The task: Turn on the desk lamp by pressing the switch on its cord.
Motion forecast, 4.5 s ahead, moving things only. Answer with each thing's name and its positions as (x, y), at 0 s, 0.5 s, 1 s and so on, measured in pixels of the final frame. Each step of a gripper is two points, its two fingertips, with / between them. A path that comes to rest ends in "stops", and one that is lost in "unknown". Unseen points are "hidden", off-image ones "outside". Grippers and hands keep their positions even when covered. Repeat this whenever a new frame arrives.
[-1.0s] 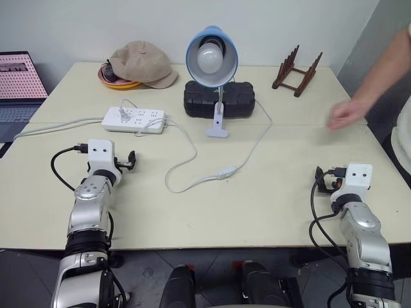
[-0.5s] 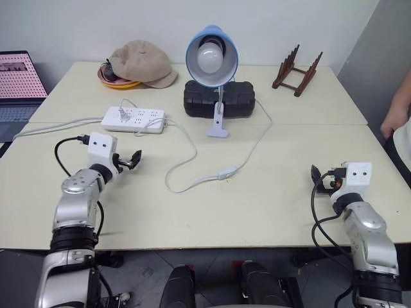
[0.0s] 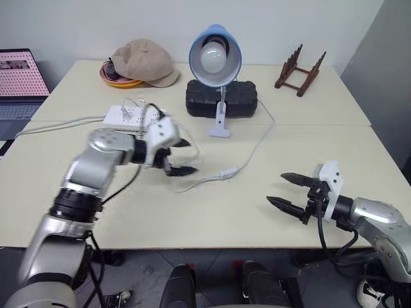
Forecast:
white inline cord switch: (227, 173) (227, 173) (227, 173) (230, 172) (244, 156) (256, 153) (258, 155) (256, 152) (249, 154) (240, 164)
left gripper: (198, 169)/(191, 144) (220, 185)/(218, 160) (224, 181)/(223, 165) (225, 177)/(224, 168) (241, 164)/(239, 161) (253, 163)/(251, 161) (255, 166)/(253, 164) (253, 164)/(251, 162) (247, 164)/(245, 162) (237, 171)/(234, 164)
right gripper: (266, 197)/(281, 175) (265, 202)/(283, 182) (266, 199)/(285, 180) (265, 197)/(285, 179) (259, 178)/(270, 171) (254, 158)/(256, 157) (252, 157)/(255, 155) (253, 160)/(256, 159) (256, 173)/(262, 171) (263, 190)/(282, 175)

